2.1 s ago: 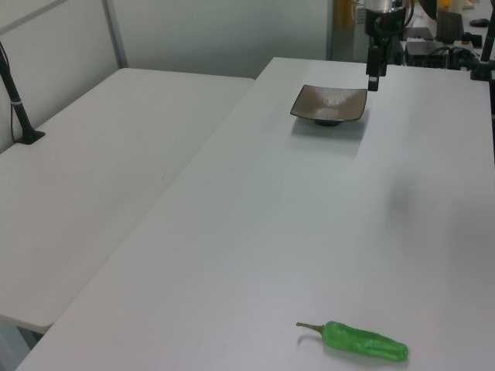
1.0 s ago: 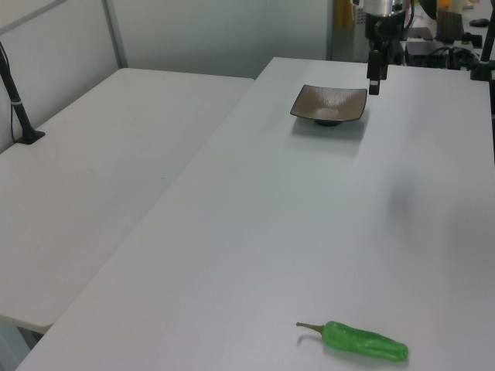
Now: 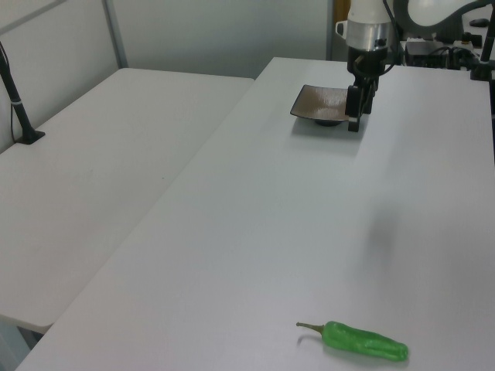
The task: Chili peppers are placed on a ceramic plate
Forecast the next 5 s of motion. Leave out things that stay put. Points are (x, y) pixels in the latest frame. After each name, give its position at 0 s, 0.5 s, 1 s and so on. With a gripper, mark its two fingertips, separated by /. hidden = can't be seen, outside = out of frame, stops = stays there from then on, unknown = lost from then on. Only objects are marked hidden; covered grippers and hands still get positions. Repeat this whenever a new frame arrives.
green chili pepper: (360, 341) (360, 341) (360, 341) (360, 341) (360, 341) (360, 341) (359, 341) (352, 335) (333, 313) (318, 256) (313, 192)
gripper: (354, 118)/(342, 136) (353, 151)/(345, 172) (350, 198)/(344, 222) (345, 252)/(339, 279) (354, 299)/(349, 331) (347, 325)/(342, 358) (345, 340)/(343, 369) (339, 347)/(338, 361) (317, 326)/(315, 340) (304, 269)/(303, 281) (300, 201)/(300, 211)

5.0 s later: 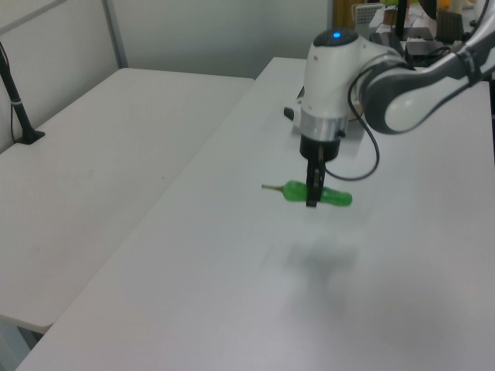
green chili pepper: (313, 194) (309, 136) (317, 100) (314, 77) (321, 77) (324, 98) (325, 105) stops
gripper: (301, 203)/(300, 214) (298, 143)/(296, 151) (306, 107)/(304, 114) (304, 82)/(299, 88) (314, 80)/(309, 85) (317, 81)/(307, 93) (315, 79)/(303, 93) (327, 97)/(315, 108) (345, 96)/(337, 108) (358, 95)/(353, 110) (351, 88)/(343, 103)

